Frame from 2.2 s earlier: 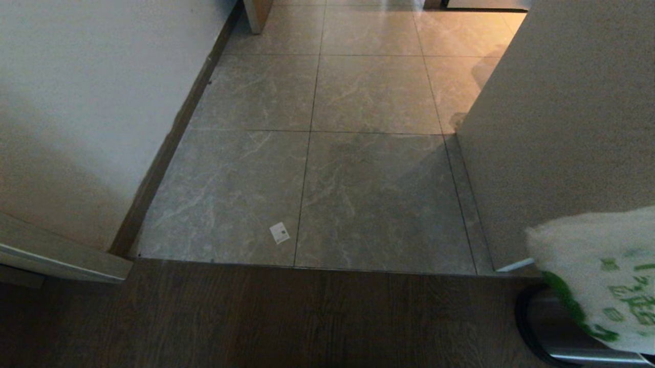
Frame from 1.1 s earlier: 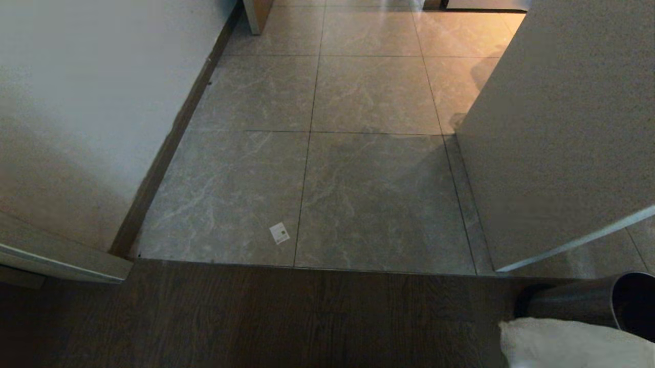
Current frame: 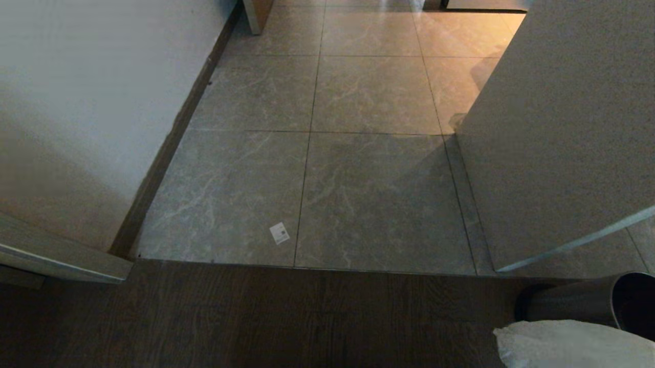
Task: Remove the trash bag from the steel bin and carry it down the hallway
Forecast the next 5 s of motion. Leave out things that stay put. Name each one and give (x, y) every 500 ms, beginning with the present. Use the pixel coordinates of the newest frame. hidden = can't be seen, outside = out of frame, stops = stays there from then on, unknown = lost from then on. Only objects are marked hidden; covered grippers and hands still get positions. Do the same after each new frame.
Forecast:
white plastic bag with green print: (569, 347) (557, 342) (545, 337) (533, 332) (539, 338) (548, 347) (551, 352) (557, 357) stops

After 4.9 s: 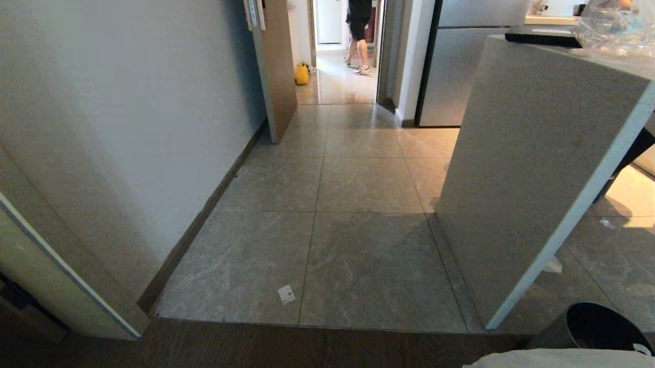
white plastic bag with green print: (560, 359) (560, 359) (560, 359) (563, 359) (565, 360) (565, 360) (562, 359) (552, 357) (571, 360) stops

